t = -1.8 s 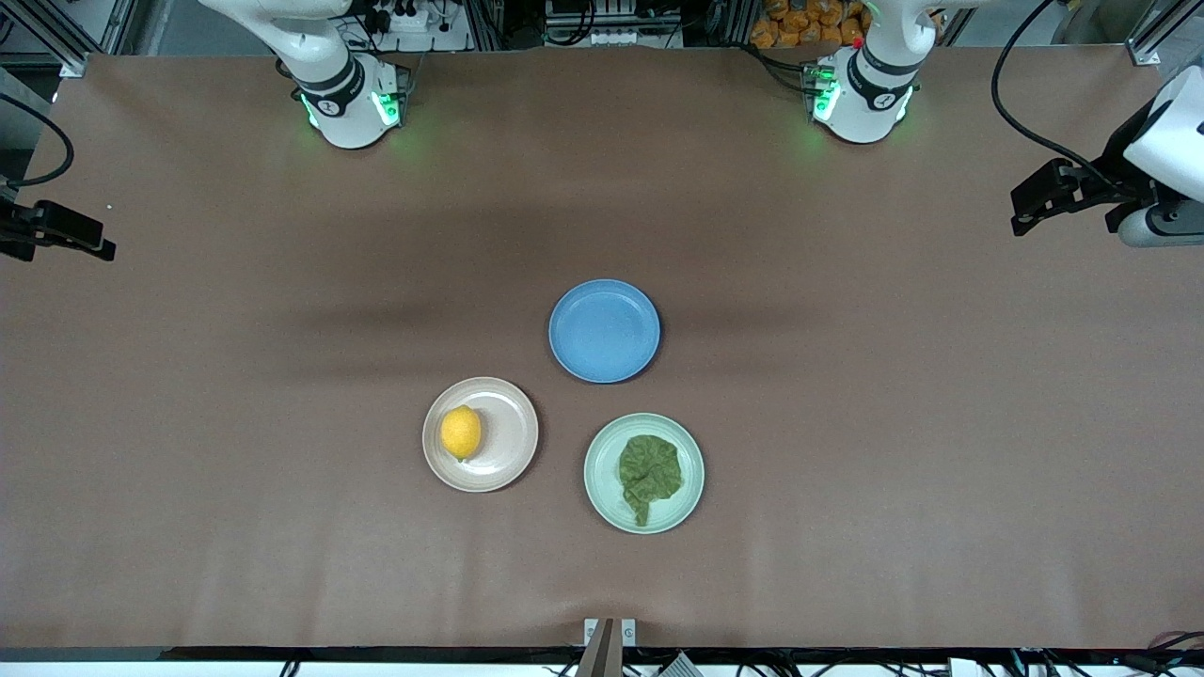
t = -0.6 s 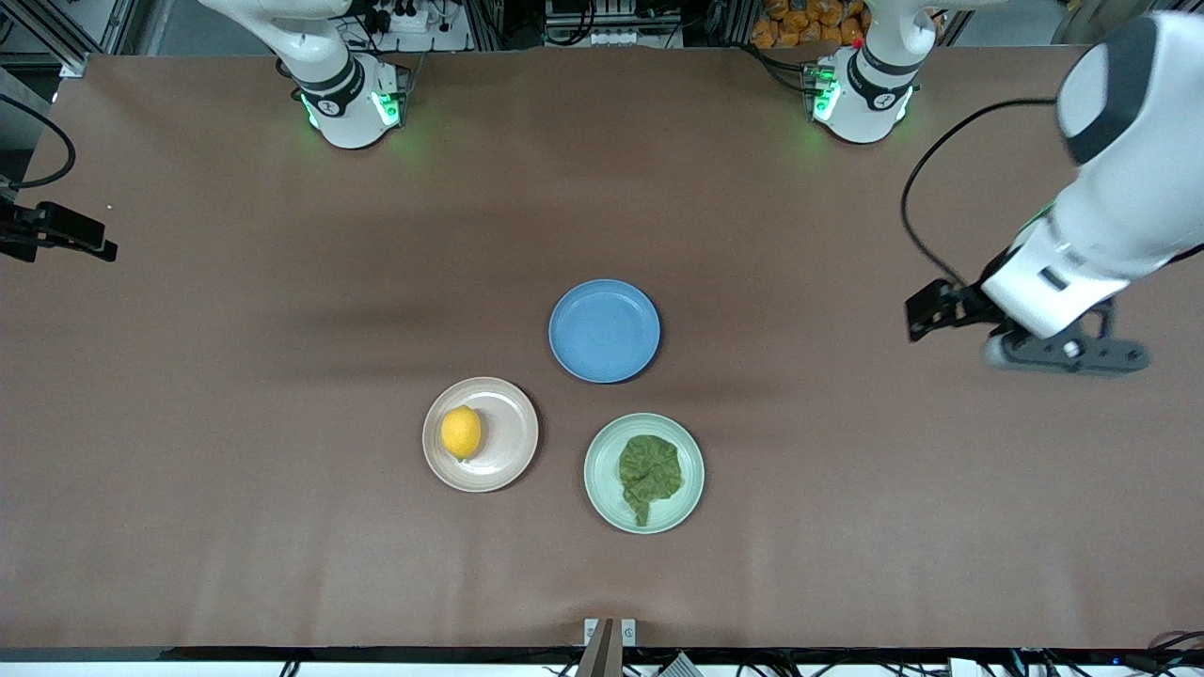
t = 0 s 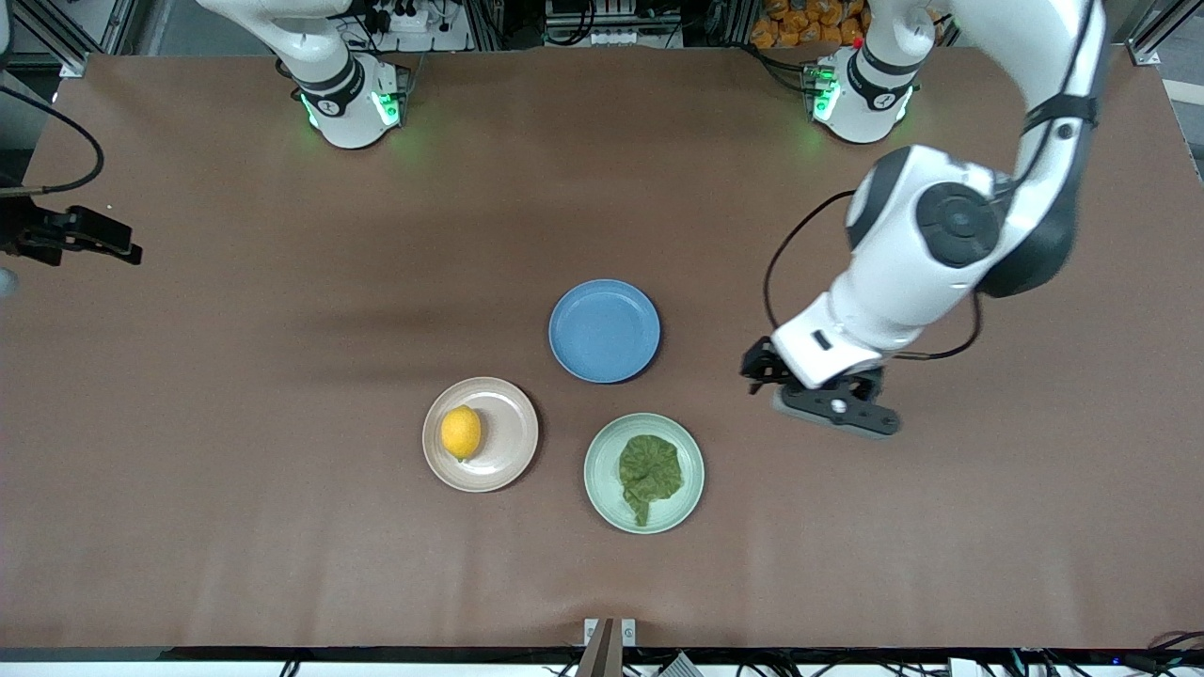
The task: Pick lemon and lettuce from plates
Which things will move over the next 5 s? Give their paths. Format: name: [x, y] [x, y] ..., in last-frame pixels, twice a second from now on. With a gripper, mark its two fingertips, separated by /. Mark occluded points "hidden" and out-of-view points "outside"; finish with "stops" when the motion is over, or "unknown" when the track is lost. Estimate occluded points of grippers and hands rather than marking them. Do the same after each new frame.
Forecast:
yellow lemon: [461, 433] [461, 433] [461, 433] [461, 433] [461, 433] [461, 433] [461, 433] [461, 434] [462, 436] [459, 438] [435, 434]
green lettuce leaf: [649, 474] [649, 474] [649, 474] [649, 474] [649, 474] [649, 474] [649, 474] [647, 474] [645, 474] [650, 474] [690, 473]
robot's left gripper: [752, 390]/[817, 409] [659, 425]/[715, 448] [623, 448]/[671, 471] [622, 452]/[668, 477] [624, 456]/[668, 481] [623, 460]/[661, 481] [626, 465]/[658, 482] [632, 469]/[652, 481] [638, 472]/[647, 477] [642, 474]/[643, 475] [651, 471]/[652, 471]
robot's right gripper: [65, 259]/[139, 257] [143, 292]/[210, 289] [194, 328]/[255, 328] [285, 350]/[341, 363] [362, 385]/[414, 399] [410, 404]/[459, 420] [428, 419]/[474, 436] [446, 419]/[492, 435] [452, 423]/[496, 438] [455, 426]/[491, 439] [452, 424]/[481, 434]

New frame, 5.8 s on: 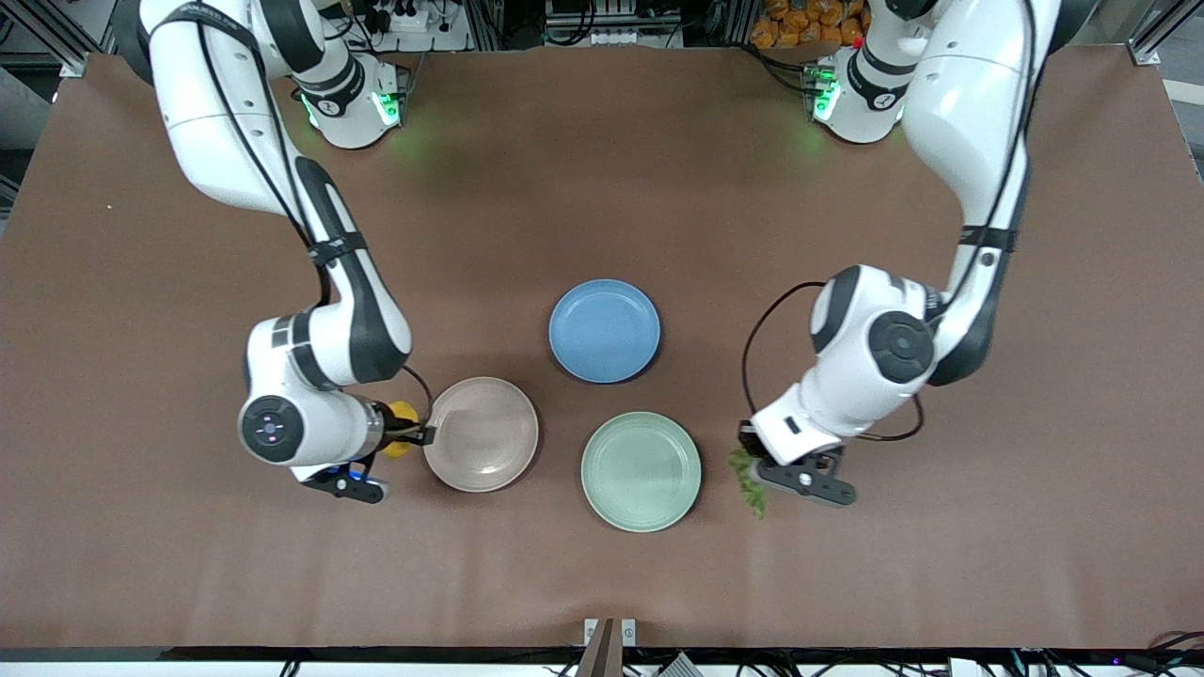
yellow lemon: [397, 429] [320, 422] [249, 405] [191, 369] [208, 355] [237, 350] [254, 352] [265, 355] stops
green lettuce leaf: [754, 472] [826, 455] [872, 442] stops
robot's left gripper: [759, 465]/[760, 465] [865, 459]/[866, 459] [874, 446]/[875, 446] [878, 449]/[908, 449] [889, 457]/[948, 458] [901, 432]/[967, 435] [925, 382]/[996, 383] [945, 340]/[1022, 344] [985, 270]/[1070, 272] [968, 270]/[1049, 272] [984, 267]/[1067, 268]
robot's right gripper: [387, 421]/[420, 429] [319, 419]/[356, 424] [238, 405]/[277, 406] [192, 366]/[230, 367] [205, 346]/[243, 346] [233, 351]/[268, 351] [246, 350]/[279, 350] [256, 357]/[291, 357] [243, 358]/[289, 358] [198, 355]/[249, 354] [149, 346]/[206, 344]

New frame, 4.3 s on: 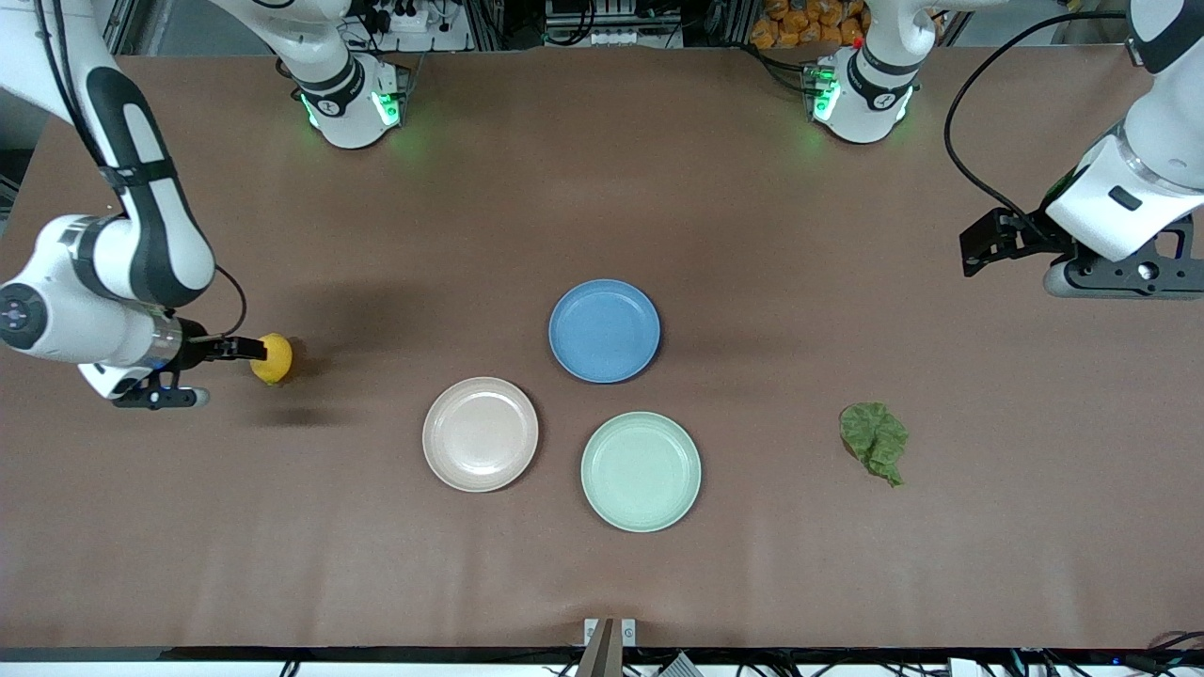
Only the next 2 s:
robot's left gripper: [968, 271]/[1049, 273] [979, 264]/[1061, 265] [1002, 267]/[1085, 266] [1017, 246]/[1102, 244] [997, 241]/[1078, 242]
robot's right gripper: [213, 355]/[262, 354] [172, 348]/[226, 347] [99, 329]/[164, 327] [48, 279]/[122, 279] [29, 260]/[103, 262]

